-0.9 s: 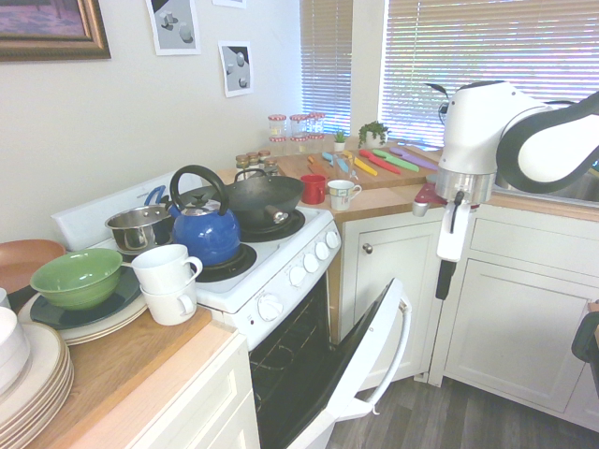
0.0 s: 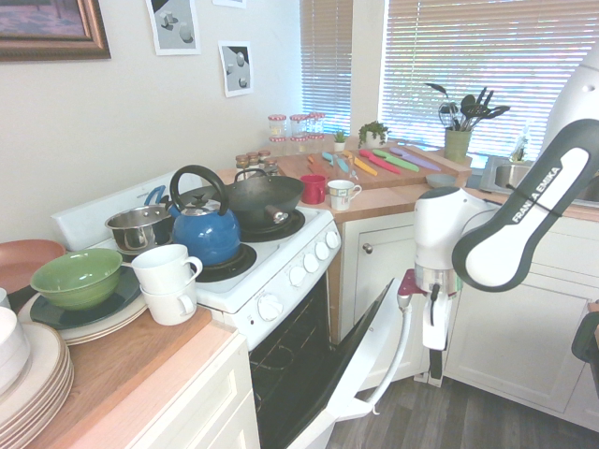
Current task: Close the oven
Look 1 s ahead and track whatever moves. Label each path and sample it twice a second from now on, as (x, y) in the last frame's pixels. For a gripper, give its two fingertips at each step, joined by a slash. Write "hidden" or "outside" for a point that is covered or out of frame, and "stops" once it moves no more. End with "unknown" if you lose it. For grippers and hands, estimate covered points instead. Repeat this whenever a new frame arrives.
white Franka gripper with black fingers: (436, 378)/(439, 355) (402, 390)/(411, 365) (373, 387)/(385, 361)

